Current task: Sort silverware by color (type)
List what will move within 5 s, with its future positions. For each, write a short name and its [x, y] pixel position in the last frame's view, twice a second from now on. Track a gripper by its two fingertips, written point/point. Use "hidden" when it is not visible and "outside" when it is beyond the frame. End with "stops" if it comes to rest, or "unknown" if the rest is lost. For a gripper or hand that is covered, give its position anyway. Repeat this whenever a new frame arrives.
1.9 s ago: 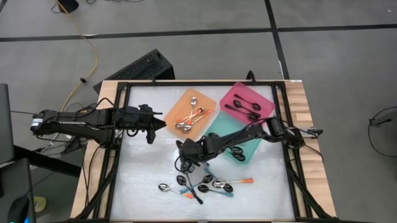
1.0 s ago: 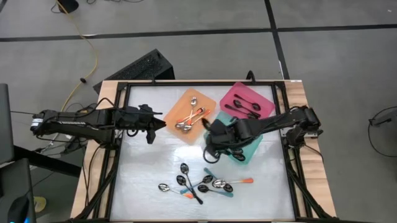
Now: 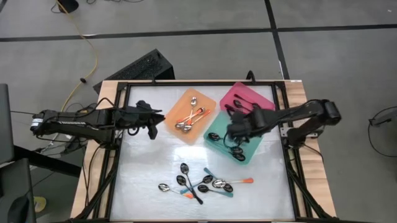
robot's left gripper: [164, 117]/[165, 118] [163, 110]/[164, 111] [161, 105]/[162, 106] [160, 104]/[162, 105] [161, 106]/[162, 107] [162, 107]/[164, 110] [163, 110]/[165, 113] [163, 113]/[165, 116] [162, 116]/[164, 119] stops
robot's right gripper: [243, 122]/[243, 122] [244, 107]/[245, 107] [246, 104]/[246, 104] [248, 108]/[248, 108] [249, 108]/[250, 106] [241, 103]/[244, 99] [217, 125]/[218, 121] [205, 158]/[205, 153] [190, 178]/[190, 172] [195, 188]/[194, 182] [199, 188]/[198, 183]

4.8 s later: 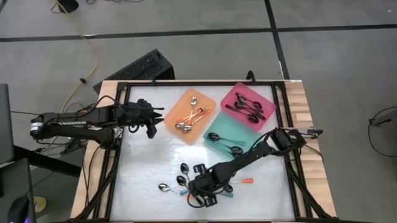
black spoon with teal handle: [197, 185] [197, 185] [197, 185] [193, 180] [192, 177] [195, 169] [202, 151] [215, 145] [227, 140] [237, 136] [235, 135]
black spoon: [189, 189] [189, 189] [187, 188] [182, 181] [178, 175] [181, 165] [181, 160] stops
robot's right gripper: [200, 190]/[198, 185] [198, 185]/[197, 179] [194, 180]/[193, 174] [195, 176]/[194, 172] [198, 175]/[198, 175] [199, 168]/[199, 168] [208, 150]/[208, 150] [235, 133]/[235, 133] [241, 138]/[241, 138] [238, 136]/[238, 136] [234, 136]/[234, 135]

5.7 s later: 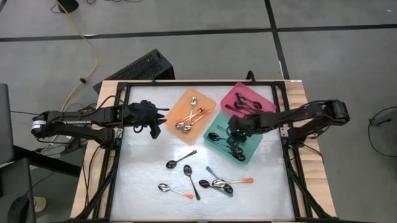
robot's left gripper: [164, 117]/[166, 120] [166, 117]/[167, 120] [167, 120]/[168, 123] [168, 123]/[169, 126] [171, 136]/[170, 140] [172, 144]/[171, 150] [172, 152]/[172, 159] [182, 156]/[182, 163] [184, 158]/[185, 164] [184, 161]/[184, 161] [185, 156]/[185, 156]
robot's right gripper: [230, 135]/[232, 133] [221, 139]/[222, 136] [219, 161]/[219, 158] [220, 186]/[221, 182] [228, 187]/[228, 184] [228, 185]/[229, 182] [227, 181]/[229, 178] [226, 179]/[227, 176] [227, 181]/[228, 178] [227, 181]/[228, 178] [223, 169]/[225, 166]

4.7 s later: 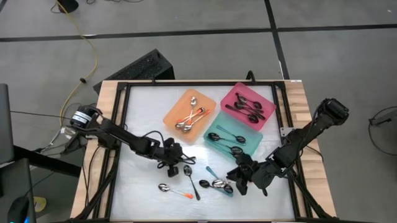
black spoon: [179, 161] [185, 148] [187, 137] [189, 134] [192, 130] [194, 129] [198, 128] [203, 121] [224, 110] [240, 102] [245, 103]
robot's left gripper: [183, 160]/[183, 160] [187, 148]/[187, 148] [190, 136]/[190, 136] [191, 133]/[191, 133] [194, 127]/[194, 127] [200, 128]/[200, 128] [200, 129]/[200, 129] [200, 128]/[200, 128] [193, 126]/[194, 128] [190, 124]/[191, 125] [190, 123]/[190, 125]
robot's right gripper: [226, 178]/[227, 175] [219, 162]/[220, 159] [206, 142]/[208, 137] [200, 133]/[202, 124] [199, 127]/[201, 118] [199, 125]/[201, 117] [200, 123]/[200, 123] [201, 120]/[201, 120] [222, 100]/[222, 100] [247, 95]/[247, 95] [246, 100]/[246, 100]

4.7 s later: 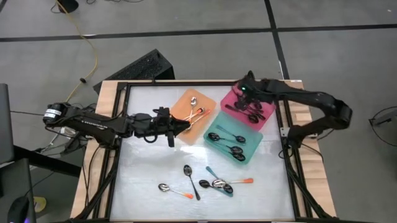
black spoon with teal handle: [216, 188] [216, 188] [216, 188] [216, 188] [216, 188] [216, 188] [216, 188] [215, 188] [212, 185] [210, 182] [210, 182]
robot's left gripper: [190, 123]/[190, 125] [189, 124]/[190, 125] [189, 124]/[190, 126] [189, 125]/[190, 127] [190, 133]/[190, 135] [184, 137]/[183, 140] [179, 141]/[179, 144] stops
robot's right gripper: [248, 94]/[248, 94] [245, 103]/[245, 103] [243, 104]/[243, 103] [240, 107]/[242, 104] [240, 103]/[243, 99] [242, 149]/[243, 143] [235, 191]/[235, 184] [228, 202]/[228, 195] [219, 195]/[220, 189] [212, 184]/[214, 178] [206, 182]/[207, 176]

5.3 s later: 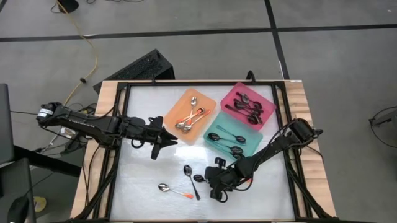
black spoon with teal handle: [210, 182] [209, 181] [208, 180] [208, 179] [207, 179] [202, 174] [195, 165] [191, 149] [196, 126] [210, 105] [226, 83]
robot's left gripper: [178, 140]/[177, 143] [178, 140]/[177, 143] [178, 140]/[178, 143] [178, 139]/[178, 142] [178, 139]/[178, 141] [173, 134]/[173, 137] [168, 130]/[167, 133] [164, 128]/[164, 131] [160, 125]/[160, 128] [160, 119]/[160, 122] [160, 119]/[160, 122]
robot's right gripper: [206, 183]/[207, 177] [205, 181]/[206, 176] [205, 182]/[206, 177] [207, 180]/[207, 176] [207, 179]/[207, 179] [202, 175]/[202, 175] [194, 168]/[194, 168] [190, 153]/[190, 153] [198, 131]/[198, 131] [208, 108]/[208, 108] [225, 84]/[225, 84]

